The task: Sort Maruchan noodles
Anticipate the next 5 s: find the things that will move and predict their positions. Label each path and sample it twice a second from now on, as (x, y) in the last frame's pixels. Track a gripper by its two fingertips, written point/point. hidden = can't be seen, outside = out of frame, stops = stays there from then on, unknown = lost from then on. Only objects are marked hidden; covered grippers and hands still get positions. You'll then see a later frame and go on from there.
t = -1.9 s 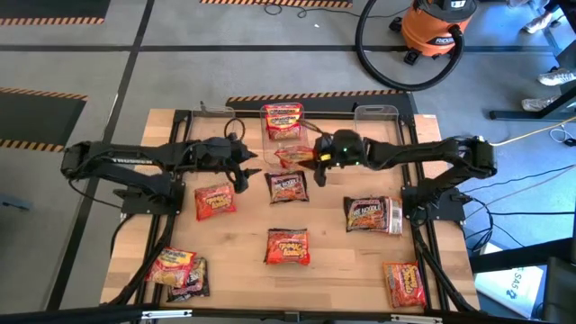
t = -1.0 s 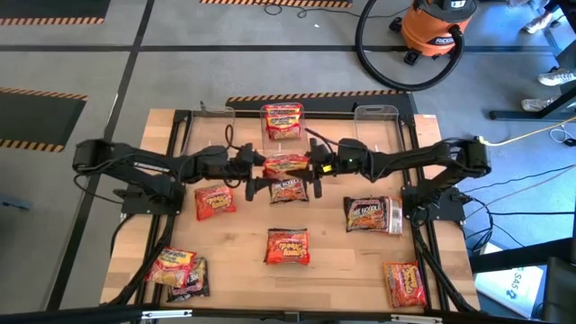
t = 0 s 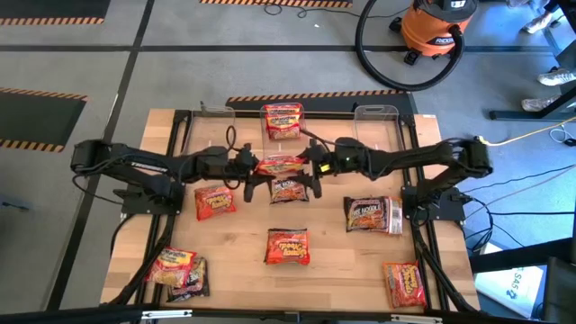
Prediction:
red and yellow Maruchan noodle packet: (280, 166) (275, 171) (275, 171) (275, 171) (274, 170) (273, 160) (277, 125) (279, 109) (281, 118) (283, 124) (283, 128)
robot's left gripper: (274, 170)/(275, 177) (270, 175)/(271, 181) (270, 174)/(271, 181) (270, 174)/(271, 181) (270, 172)/(271, 180) (262, 164)/(265, 174) (259, 169)/(261, 180) stops
robot's right gripper: (288, 178)/(287, 163) (294, 169)/(296, 152) (279, 173)/(281, 157) (274, 182)/(274, 166) (273, 178)/(272, 173) (278, 163)/(278, 158) (286, 122)/(287, 118) (282, 113)/(283, 109) (283, 133)/(284, 129) (286, 136)/(287, 132) (285, 137)/(285, 133)

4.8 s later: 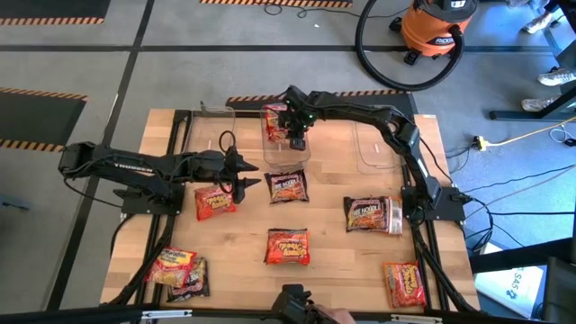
red and yellow Maruchan noodle packet: (171, 267) (171, 267) (171, 267) (171, 267) (171, 267) (171, 267) (171, 267) (171, 267) (171, 267) (171, 267) (184, 264)
robot's left gripper: (259, 170)/(261, 180) (259, 170)/(261, 180) (259, 172)/(261, 182) (259, 173)/(261, 183) (259, 173)/(261, 183) (259, 178)/(261, 189) (258, 203)/(257, 215) (257, 226)/(256, 237) (207, 242)/(209, 252) (169, 261)/(175, 270) (196, 258)/(200, 267)
robot's right gripper: (287, 138)/(287, 134) (287, 139)/(287, 134) (286, 139)/(287, 131) (286, 135)/(288, 123) (305, 137)/(307, 126) (318, 169)/(320, 156) (304, 204)/(305, 191) (299, 224)/(298, 210) (299, 231)/(298, 217) stops

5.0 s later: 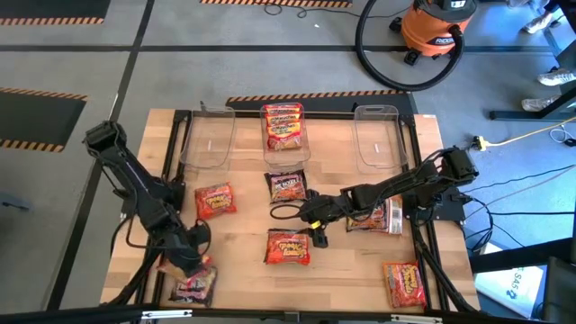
red and yellow Maruchan noodle packet: (184, 264) (206, 255) (229, 246) (236, 242) (232, 241) (234, 238) (237, 235) (239, 231) (238, 233) (238, 232) (251, 204)
robot's left gripper: (196, 258)/(200, 267) (233, 244)/(235, 254) (253, 244)/(254, 254) (235, 259)/(236, 270) (236, 258)/(237, 269) (237, 256)/(239, 267) (239, 252)/(241, 263) (241, 250)/(242, 261) (240, 250)/(242, 262) (237, 256)/(238, 267) (234, 258)/(235, 269)
robot's right gripper: (297, 232)/(295, 218) (293, 231)/(291, 217) (285, 229)/(285, 215) (263, 235)/(264, 217) (250, 239)/(254, 225) (249, 243)/(252, 230) (243, 239)/(248, 227) (244, 239)/(249, 229) (242, 241)/(244, 233) (245, 237)/(245, 233) (254, 221)/(254, 218)

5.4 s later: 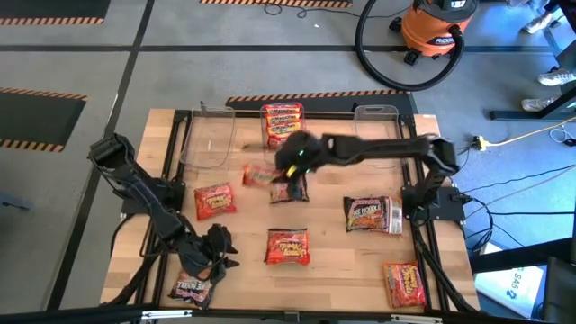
red and yellow Maruchan noodle packet: (263, 177) (285, 124) (285, 130) (286, 140) (286, 143) stops
robot's left gripper: (238, 253)/(239, 264) (248, 243)/(249, 254) (257, 237)/(257, 247) (259, 235)/(259, 246) (259, 235)/(259, 246) (259, 235)/(259, 246) (262, 232)/(262, 243) (262, 233)/(263, 244) (263, 239)/(263, 250) stops
robot's right gripper: (272, 181)/(272, 177) (291, 138)/(291, 135) (292, 144)/(291, 141) (293, 148)/(292, 145) (295, 146)/(295, 136) (301, 144)/(300, 132) (323, 176)/(322, 164) (339, 208)/(340, 195) (373, 216)/(379, 204) (345, 219)/(351, 208) (319, 242)/(321, 232)

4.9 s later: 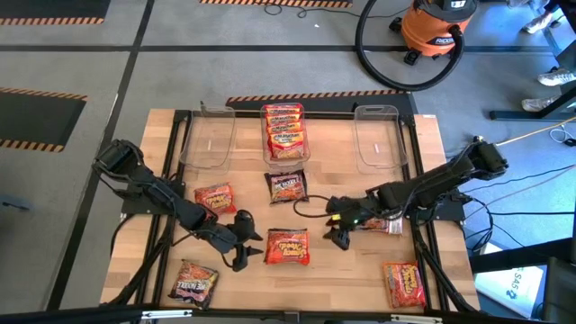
red-orange spicy ramen packet: (287, 247) (287, 247) (287, 248) (285, 241) (286, 234) (286, 233) (284, 234) (284, 234) (286, 232) stops
robot's left gripper: (263, 241)/(263, 252) (267, 245)/(267, 256) (270, 243)/(270, 255) (272, 243)/(271, 255) (277, 232)/(277, 244) (280, 229)/(280, 241) (281, 228)/(281, 240) (260, 225)/(261, 237) (265, 230)/(266, 241) (270, 231)/(272, 242) (274, 234)/(275, 245)
robot's right gripper: (323, 238)/(326, 227) (307, 252)/(311, 244) (299, 250)/(303, 244) (292, 240)/(297, 234) (293, 232)/(298, 226) (292, 230)/(298, 224) (292, 235)/(298, 229) (294, 234)/(298, 225) (308, 236)/(310, 225) stops

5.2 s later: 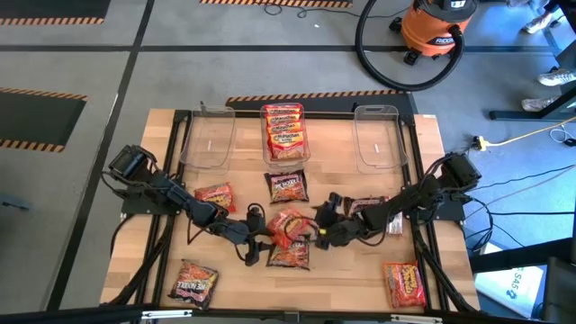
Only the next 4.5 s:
red-orange spicy ramen packet: (287, 227) (286, 224) (287, 225) (287, 223) (288, 222) (289, 222) (290, 221) (292, 219) (308, 201) (350, 160)
black Fire Noodle packet: (289, 251) (289, 251) (290, 253) (294, 256) (295, 257) stops
robot's left gripper: (275, 236)/(275, 247) (271, 233)/(272, 244) (263, 216)/(265, 226) (272, 227)/(274, 237) (273, 227)/(274, 238) (273, 226)/(274, 237) (277, 226)/(278, 237) (281, 223)/(282, 233) (272, 218)/(273, 229) (269, 200)/(270, 212)
robot's right gripper: (307, 222)/(311, 209) (305, 214)/(311, 203) (298, 238)/(304, 231) (295, 225)/(301, 219) (306, 233)/(311, 226) (294, 226)/(304, 219) (286, 224)/(294, 217) (286, 221)/(290, 215) (290, 211)/(291, 206) (322, 166)/(324, 159)

